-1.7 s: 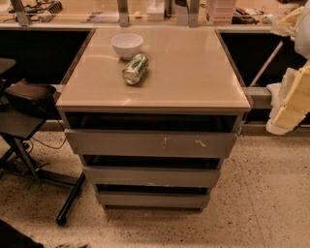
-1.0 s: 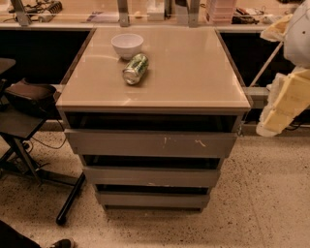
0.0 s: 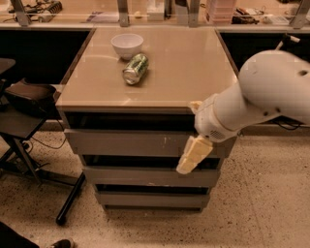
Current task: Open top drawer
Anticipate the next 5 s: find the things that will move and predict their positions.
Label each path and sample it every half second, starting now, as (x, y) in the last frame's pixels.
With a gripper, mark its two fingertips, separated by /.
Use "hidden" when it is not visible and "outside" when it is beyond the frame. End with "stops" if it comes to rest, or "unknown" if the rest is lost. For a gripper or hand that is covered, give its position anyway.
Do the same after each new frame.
robot gripper: (189, 105)/(180, 171) (190, 108)/(177, 172) (190, 112)/(174, 173) (194, 121)/(175, 177) (198, 126)/(177, 180) (196, 124)/(176, 178) (188, 121)/(170, 176) (184, 121)/(167, 174) (196, 121)/(176, 167) (197, 124)/(177, 162) (196, 129)/(179, 156)

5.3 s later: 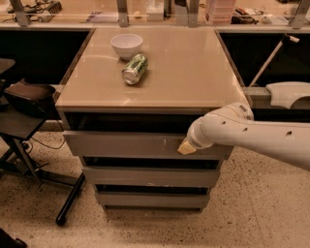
gray drawer: (152, 117) (151, 119) (151, 120) (151, 121) (151, 123) (150, 125) (150, 129) (150, 130) (151, 130) (150, 133) (150, 134)
robot gripper: (194, 134)/(180, 152) (194, 135)/(180, 154) (194, 136)/(180, 155) (193, 137)/(180, 156) (190, 137)/(181, 158) (189, 141)/(181, 161) (190, 145)/(183, 165) (191, 147)/(184, 166) (192, 147)/(184, 166) (193, 151)/(185, 170) (193, 153)/(186, 172)

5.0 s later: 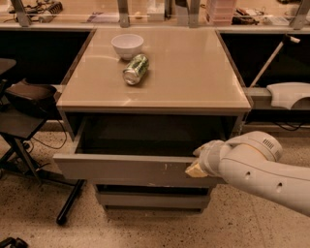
gray drawer: (150, 134) (150, 136) (150, 137) (150, 138) (149, 139) (149, 143) (149, 144) (149, 144) (149, 146) (149, 148) (148, 152)
robot gripper: (193, 153)/(186, 172) (194, 155)/(186, 175) (195, 157)/(187, 177) (195, 159)/(187, 179) (195, 160)/(187, 180) (197, 166)/(189, 184) (197, 169)/(190, 186) (198, 170)/(190, 186) (199, 172)/(190, 189) (199, 175)/(191, 193) (201, 180)/(192, 198)

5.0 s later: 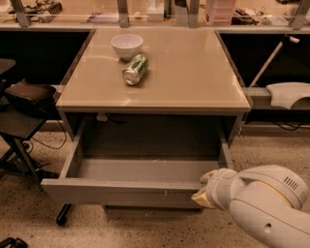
gray drawer: (148, 152) (148, 153) (148, 155) (147, 157) (147, 158) (147, 159) (147, 160) (147, 162) (147, 163) stops
robot gripper: (201, 180)/(192, 198) (201, 180)/(193, 199) (202, 183)/(193, 201) (203, 186)/(194, 205) (204, 187)/(195, 206) (205, 189)/(196, 208) (205, 191)/(197, 209) (206, 193)/(197, 211) (207, 194)/(197, 213) (207, 196)/(198, 215) (207, 197)/(198, 216)

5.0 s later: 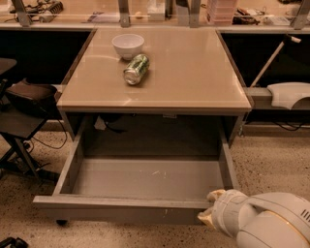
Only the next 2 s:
robot gripper: (207, 197)/(198, 216) (208, 199)/(198, 219) (209, 201)/(199, 220) (211, 198)/(199, 220) (218, 192)/(201, 219)

